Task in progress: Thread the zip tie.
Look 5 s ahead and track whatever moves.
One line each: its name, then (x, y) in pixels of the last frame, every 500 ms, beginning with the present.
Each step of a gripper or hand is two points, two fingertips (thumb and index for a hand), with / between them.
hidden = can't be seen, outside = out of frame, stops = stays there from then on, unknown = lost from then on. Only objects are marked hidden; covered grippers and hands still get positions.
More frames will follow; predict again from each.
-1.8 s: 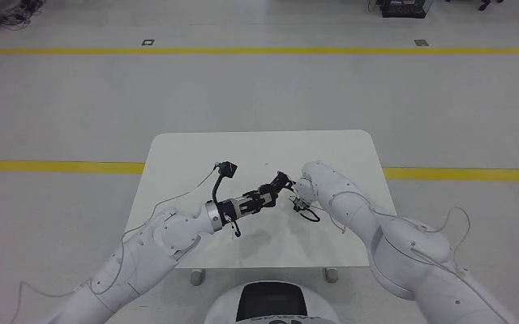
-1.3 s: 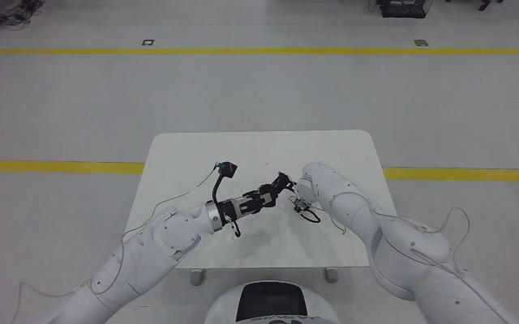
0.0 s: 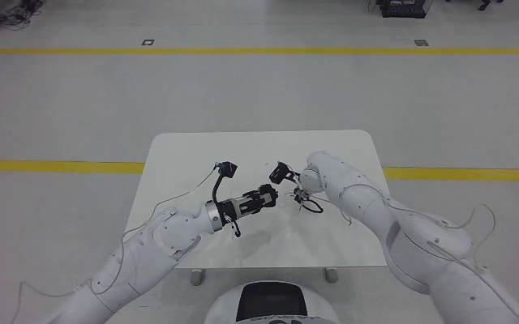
black zip tie: (292, 197) (295, 190) (298, 179) (300, 168) (302, 156) (313, 164) (315, 165) (316, 167) (318, 168) (313, 172) (308, 177)
robot's right gripper: (298, 198)/(298, 197) (300, 194)/(300, 194) (297, 189)/(297, 189) (295, 169)/(296, 169) (301, 161)/(301, 161) (308, 168)/(308, 168) (311, 169)/(311, 169) (311, 169)/(311, 169) (313, 169)/(313, 169) (299, 186)/(299, 185) (295, 185)/(295, 185)

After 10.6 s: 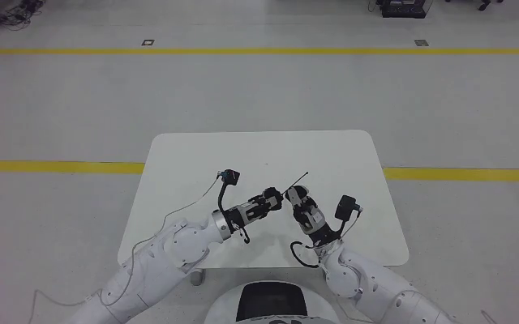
black zip tie: (295, 183) (295, 184) (294, 185) (293, 187) (292, 187) (290, 187) (288, 190) (286, 194) (281, 195) (279, 198) (284, 206)
second black zip tie: (279, 195) (279, 195) (279, 195) (279, 195) (279, 195) (279, 195) (279, 195) (278, 196) (276, 196) (276, 200) (280, 208)
robot's left gripper: (281, 195)/(281, 195) (281, 195)/(281, 195) (281, 195)/(281, 195) (281, 195)/(281, 195) (281, 195)/(281, 195) (281, 195)/(281, 195) (281, 195)/(281, 195) (281, 195)/(281, 195) (278, 193)/(278, 193) (274, 200)/(274, 200) (273, 203)/(273, 202)
robot's right gripper: (290, 187)/(290, 187) (290, 187)/(290, 187) (289, 189)/(289, 189) (290, 191)/(290, 190) (288, 190)/(289, 190) (286, 191)/(286, 191) (285, 191)/(286, 191) (286, 209)/(306, 190) (286, 208)/(305, 192) (294, 197)/(300, 199) (324, 196)/(307, 212)

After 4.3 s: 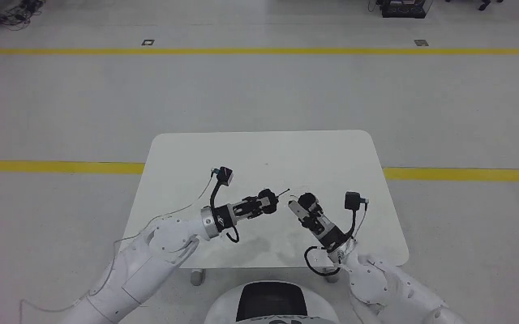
black zip tie: (277, 195) (282, 203) (287, 211) (291, 219) (290, 216) (288, 206) (286, 202) stops
second black zip tie: (274, 197) (278, 205) (282, 212) (286, 220) (287, 218) (286, 210) stops
robot's left gripper: (276, 198)/(276, 198) (272, 201)/(272, 201) (274, 204)/(275, 204) (289, 222)/(289, 221) (290, 219)/(290, 219) (290, 215)/(289, 215) (290, 210)/(289, 210) stops
robot's right gripper: (291, 203)/(302, 197) (307, 193)/(301, 205) (330, 204)/(308, 220) (329, 203)/(300, 228) (328, 199)/(294, 229) (329, 205)/(291, 231) (332, 205)/(291, 229) (329, 198)/(292, 220) (306, 202)/(289, 215) (296, 206)/(290, 211) (294, 208)/(289, 211)

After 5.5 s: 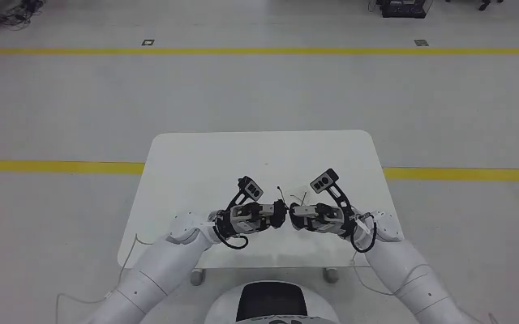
black zip tie: (285, 201) (284, 202) (286, 204) (288, 205) (290, 207) (293, 208) (296, 208) (298, 208) stops
robot's right gripper: (293, 211)/(290, 213) (292, 211)/(290, 212) (292, 211)/(292, 212) (294, 212)/(293, 212) (295, 211)/(295, 211) (298, 211)/(298, 211) (300, 210)/(300, 210) (302, 209)/(302, 209) (304, 209)/(303, 209) stops

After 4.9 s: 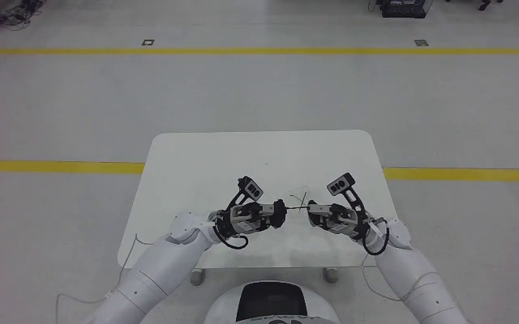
black zip tie: (301, 207) (302, 207) (301, 208) (299, 209) (297, 211) (294, 214) (293, 215) (292, 216) (290, 217) (285, 212) (279, 204)
second black zip tie: (284, 208) (284, 208) (284, 208) (284, 208) (284, 208) (284, 208) (284, 208) (284, 208) (285, 207) (280, 201) (273, 191)
robot's left gripper: (286, 209)/(286, 209) (286, 209)/(286, 209) (286, 209)/(286, 209) (286, 209)/(286, 209) (286, 209)/(286, 209) (286, 209)/(286, 209) (286, 209)/(286, 209) (286, 209)/(286, 209) (286, 209)/(286, 209) (286, 205)/(286, 205) (274, 193)/(274, 192)
robot's right gripper: (307, 208)/(307, 208) (309, 208)/(309, 208) (309, 209)/(308, 209) (304, 210)/(304, 210) (299, 211)/(299, 212) (294, 216)/(293, 216) (292, 217)/(292, 217) (293, 216)/(293, 217) (297, 215)/(297, 215) (315, 198)/(296, 217) (339, 194)/(310, 213)

